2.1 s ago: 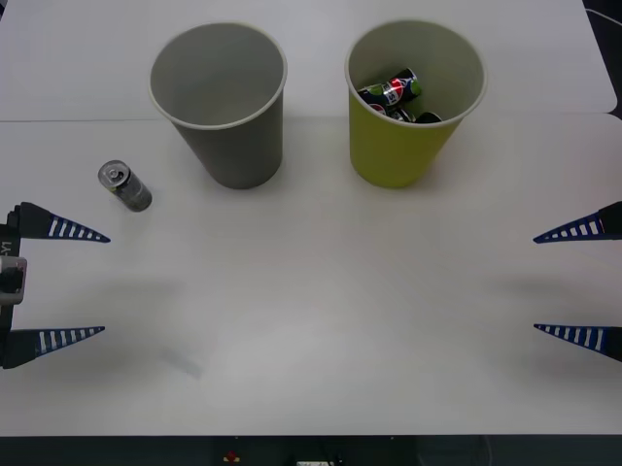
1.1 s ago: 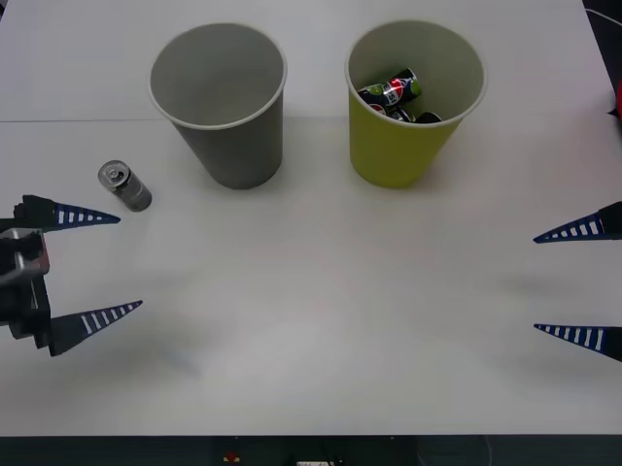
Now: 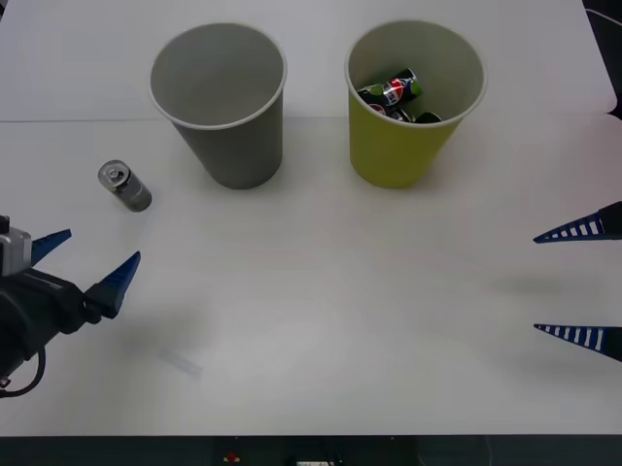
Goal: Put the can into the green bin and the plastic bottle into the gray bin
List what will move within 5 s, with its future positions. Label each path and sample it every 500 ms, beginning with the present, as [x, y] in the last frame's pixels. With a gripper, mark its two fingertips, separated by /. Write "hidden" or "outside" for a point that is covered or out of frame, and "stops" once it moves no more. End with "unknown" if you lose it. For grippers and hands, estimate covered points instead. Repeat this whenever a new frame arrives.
dark Pepsi can: [125, 186] [125, 186] [125, 186] [125, 186] [125, 186] [125, 186] [125, 185] [124, 184] [123, 183] [109, 182] [90, 183]
robot's left gripper: [134, 256]/[69, 237] [114, 263]/[43, 261] [121, 255]/[58, 259] [139, 225]/[84, 229] [139, 205]/[85, 209] [151, 188]/[98, 194] [157, 176]/[105, 182] [142, 176]/[118, 180] [131, 177]/[127, 177] [118, 177]/[114, 177] [102, 177]/[98, 175]

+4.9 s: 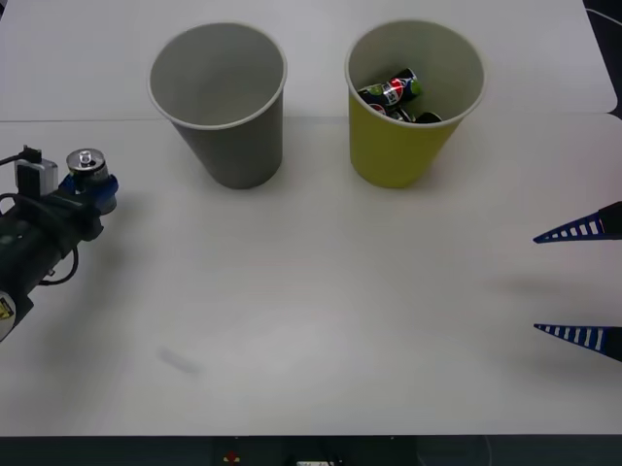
dark Pepsi can: [92, 182] [72, 189] [80, 200] [122, 191] [183, 145] [247, 98] [313, 78] [380, 58] [418, 57] [427, 80] [433, 106]
robot's left gripper: [103, 176]/[99, 175] [88, 186]/[83, 185] [103, 199]/[99, 197] [139, 197]/[136, 194] [201, 156]/[198, 153] [258, 105]/[255, 102] [331, 51]/[328, 48] [407, 32]/[404, 29] [433, 44]/[430, 41] [451, 60]/[416, 29] [429, 51]/[380, 4]

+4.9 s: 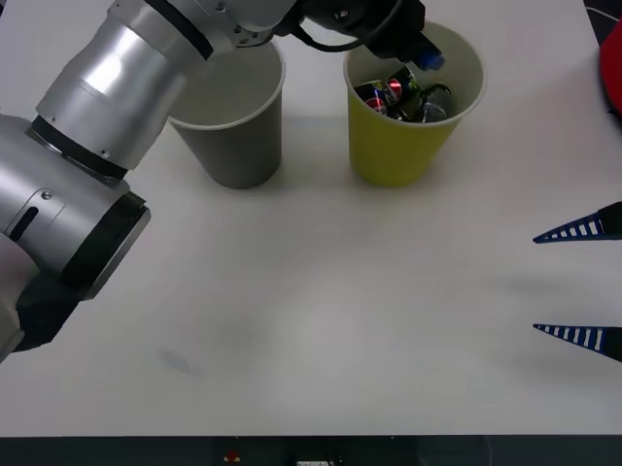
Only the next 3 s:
robot's left gripper: [438, 53]/[388, 8] [375, 68]/[332, 16] [283, 139]/[249, 72] [198, 213]/[179, 137] [130, 269]/[119, 189] [72, 314]/[67, 231] [62, 331]/[60, 248]

